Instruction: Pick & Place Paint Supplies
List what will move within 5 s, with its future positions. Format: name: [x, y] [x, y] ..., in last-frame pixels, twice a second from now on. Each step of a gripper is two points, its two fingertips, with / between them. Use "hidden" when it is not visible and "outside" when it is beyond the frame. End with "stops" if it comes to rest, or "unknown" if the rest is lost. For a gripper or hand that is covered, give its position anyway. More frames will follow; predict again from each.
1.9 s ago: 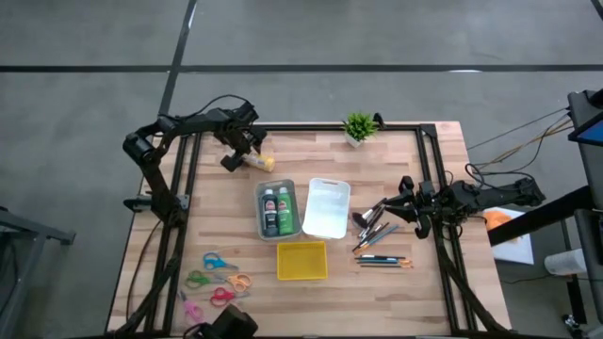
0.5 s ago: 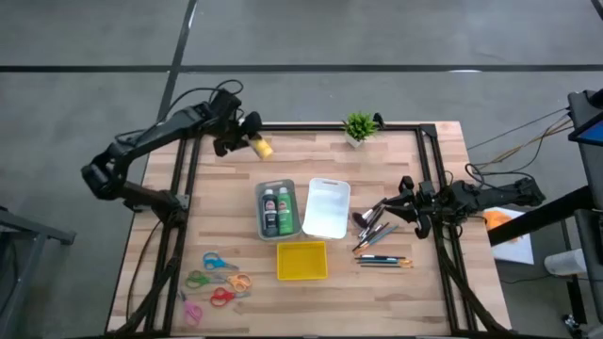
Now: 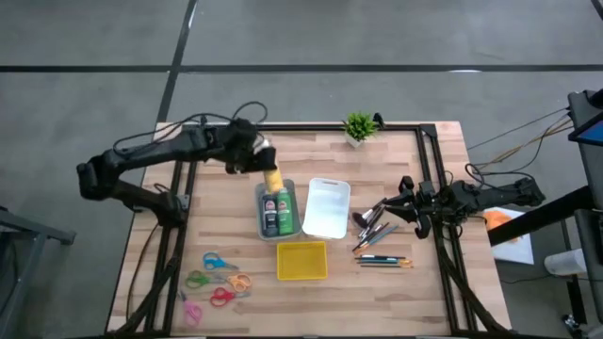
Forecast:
yellow paint bottle: [270, 168] [274, 190] [279, 206] stops
robot's left gripper: [266, 170]/[274, 170] [269, 193]/[279, 194] [272, 210]/[282, 211] [273, 214]/[283, 214] [270, 212]/[286, 213] [270, 213]/[287, 213] [269, 198]/[285, 197] [246, 203]/[263, 197] [234, 222]/[251, 215] [243, 183]/[256, 193] [242, 181]/[243, 202]

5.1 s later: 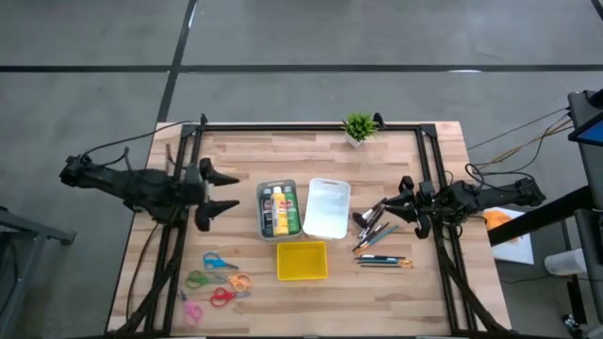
robot's left gripper: [239, 181]/[238, 203] [223, 186]/[218, 208] [236, 200]/[232, 220] [240, 206]/[237, 226] stops
robot's right gripper: [386, 209]/[384, 204] [386, 209]/[384, 204] [386, 209]/[384, 204] [386, 209]/[384, 204] [386, 209]/[384, 204] [386, 209]/[384, 204] [386, 209]/[384, 204] [391, 198]/[389, 194] [384, 196]/[384, 193] [377, 192]/[378, 186] [367, 200]/[366, 195]

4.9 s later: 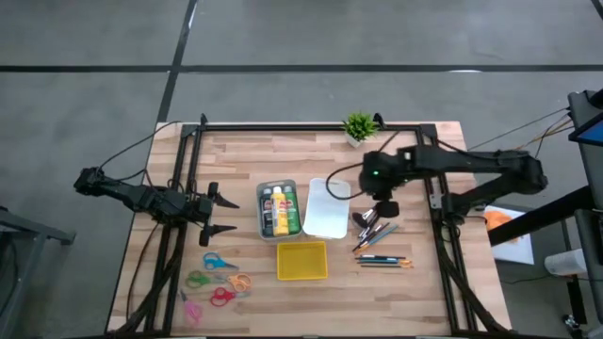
black fan brush: [369, 212] [369, 212] [369, 212] [369, 212] [369, 212] [370, 211] [371, 209] [372, 200] [365, 192] [346, 191] [333, 196]
robot's right gripper: [367, 197]/[367, 191] [371, 208]/[369, 199] [374, 213]/[372, 203] [372, 216]/[370, 206] [372, 218]/[370, 208] [371, 215]/[370, 210] [371, 214]/[370, 211] [373, 207]/[373, 204] [363, 192]/[364, 189] [346, 193]/[349, 191] [328, 201]/[331, 200]

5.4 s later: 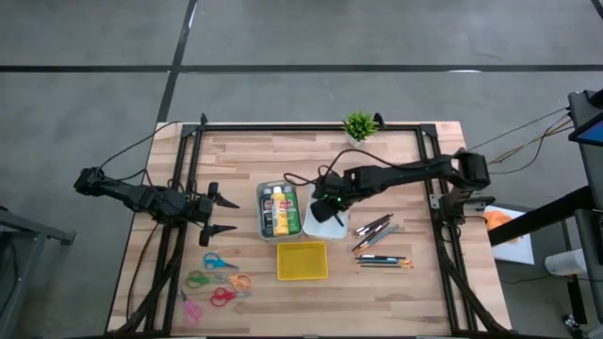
robot's right gripper: [328, 210]/[331, 209] [327, 211]/[333, 208] [325, 209]/[331, 204] [336, 201]/[339, 193] [370, 205]/[369, 195] [374, 214]/[372, 205] [373, 222]/[371, 214] [371, 224]/[370, 216] [373, 228]/[371, 219] [373, 223]/[372, 215] [373, 222]/[372, 214]

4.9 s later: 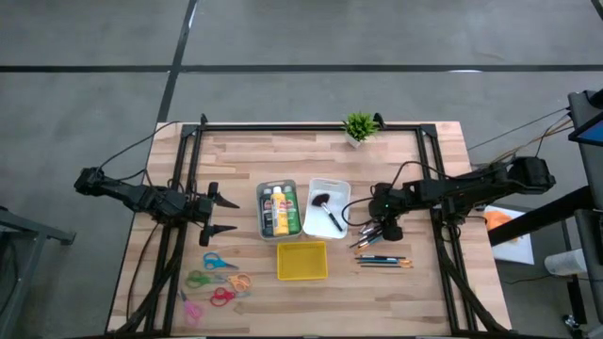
thin black brush: [375, 222] [374, 219] [373, 215] [370, 205] [364, 197] [347, 197] [334, 200] [331, 206] stops
robot's right gripper: [373, 222]/[372, 214] [372, 217]/[372, 216] [372, 216]/[372, 216] [371, 210]/[371, 210] [366, 198]/[366, 197] [351, 198]/[351, 198] [333, 203]/[333, 203] [329, 210]/[329, 210] [327, 211]/[331, 209] [324, 207]/[327, 204] [332, 193]/[333, 188]

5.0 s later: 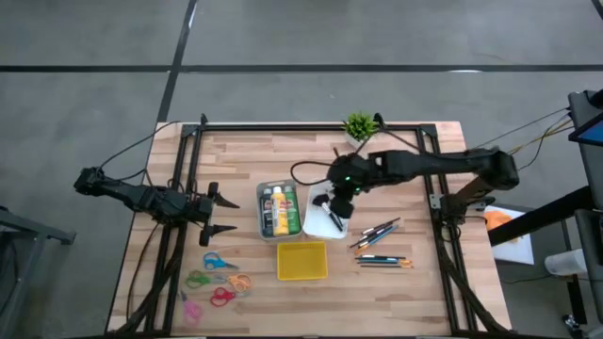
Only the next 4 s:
robot's right gripper: [332, 193]/[333, 188] [366, 192]/[367, 187] [380, 210]/[379, 205] [376, 226]/[375, 221] [376, 230]/[375, 226] [374, 229]/[374, 225] [373, 227]/[373, 222] [373, 224]/[373, 223] [372, 221]/[372, 221]

